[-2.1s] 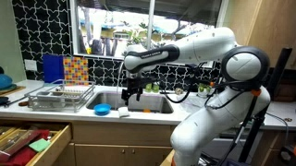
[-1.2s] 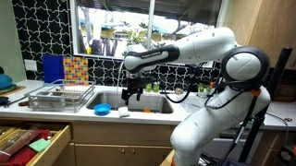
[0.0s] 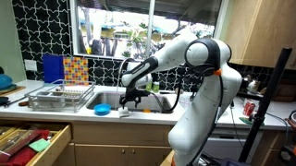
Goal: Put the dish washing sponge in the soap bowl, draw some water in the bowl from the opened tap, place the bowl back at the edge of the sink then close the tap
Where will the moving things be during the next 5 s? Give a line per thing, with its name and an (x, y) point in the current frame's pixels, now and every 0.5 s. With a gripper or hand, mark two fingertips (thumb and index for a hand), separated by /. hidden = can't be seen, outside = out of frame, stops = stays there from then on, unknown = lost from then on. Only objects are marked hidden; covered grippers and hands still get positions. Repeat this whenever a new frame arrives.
white dish sponge: (123, 112) (123, 112) (123, 112) (122, 112) (123, 108) (119, 98) (107, 101) (101, 106) stops
gripper: (135, 107)/(124, 109) (133, 110)/(122, 112) (128, 114)/(123, 114) (125, 115)/(124, 115) (128, 111)/(127, 111) (124, 99)/(123, 99) (112, 103)/(112, 103) (107, 108)/(106, 108) (107, 108)/(103, 108) (112, 103)/(101, 105) (119, 105)/(108, 106)

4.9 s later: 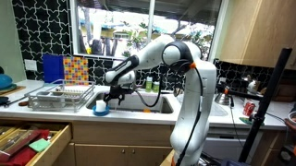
white dish sponge: (101, 106) (102, 106) (102, 106) (100, 106) (100, 106) (100, 106) (103, 102) (107, 98) (111, 94) stops
blue soap bowl: (101, 110) (102, 109) (102, 108) (99, 109) (99, 109) (99, 109) (103, 106) (108, 101) (112, 98) stops
gripper: (119, 105)/(107, 106) (115, 109)/(110, 109) (112, 110)/(111, 110) (115, 108)/(106, 108) (113, 106)/(102, 105) (109, 110)/(104, 109) (107, 111)/(106, 111) (109, 107)/(109, 107) (120, 99)/(120, 99) stops

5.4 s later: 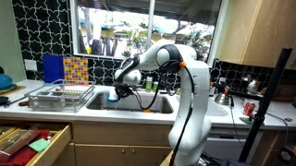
white dish sponge: (113, 95) (114, 95) (115, 96) (119, 98) (120, 98) (119, 98) (120, 99) (121, 100) (127, 99) (133, 98) (134, 98)
blue soap bowl: (113, 98) (114, 98) (115, 99) (119, 100) (120, 100) (120, 100) (120, 101) (121, 101) (128, 101) (134, 101) (135, 100)
gripper: (119, 100)/(119, 100) (119, 101)/(119, 100) (120, 102)/(119, 101) (124, 103)/(123, 103) (124, 103)/(124, 102) (123, 102)/(123, 102) (124, 103)/(123, 102) (124, 104)/(124, 104) (130, 103)/(130, 103) (139, 100)/(139, 100) (140, 98)/(140, 98)

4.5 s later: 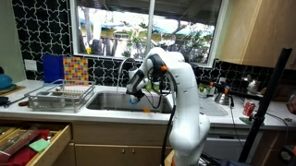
white dish sponge: (134, 98) (134, 98) (133, 98) (131, 98) (129, 99) (120, 99) (113, 99) (107, 102) (105, 106) stops
blue soap bowl: (134, 101) (135, 100) (135, 99) (135, 98) (134, 100) (125, 101) (118, 102) (112, 107) (109, 110) stops
human hand: (290, 91)/(287, 96) (289, 90)/(285, 95) (289, 90)/(285, 95) (290, 90)/(286, 95) (291, 91)/(288, 97) outside outside outside outside outside (286, 82)/(282, 87)
gripper: (140, 100)/(139, 100) (140, 98)/(140, 98) (141, 98)/(140, 98) (141, 97)/(141, 97) (140, 100)/(139, 100) (131, 103)/(131, 103) (124, 102)/(124, 102) (120, 107)/(119, 107) (118, 109)/(117, 109) (120, 109)/(114, 108) (126, 97)/(116, 95)

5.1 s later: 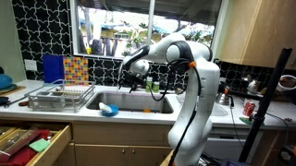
human hand: (286, 82)/(282, 87) outside (283, 84)/(277, 91) (281, 88)/(275, 95) (279, 91)/(273, 99) (279, 93)/(273, 100) (280, 92)/(274, 99) outside outside outside outside
gripper: (129, 93)/(119, 90) (136, 88)/(127, 85) (144, 82)/(136, 79) (149, 79)/(141, 78) (148, 79)/(140, 79) (145, 81)/(137, 81) (144, 80)/(136, 80) (145, 80)/(137, 80) (148, 83)/(140, 83) (147, 89)/(138, 89) (142, 88)/(132, 88)

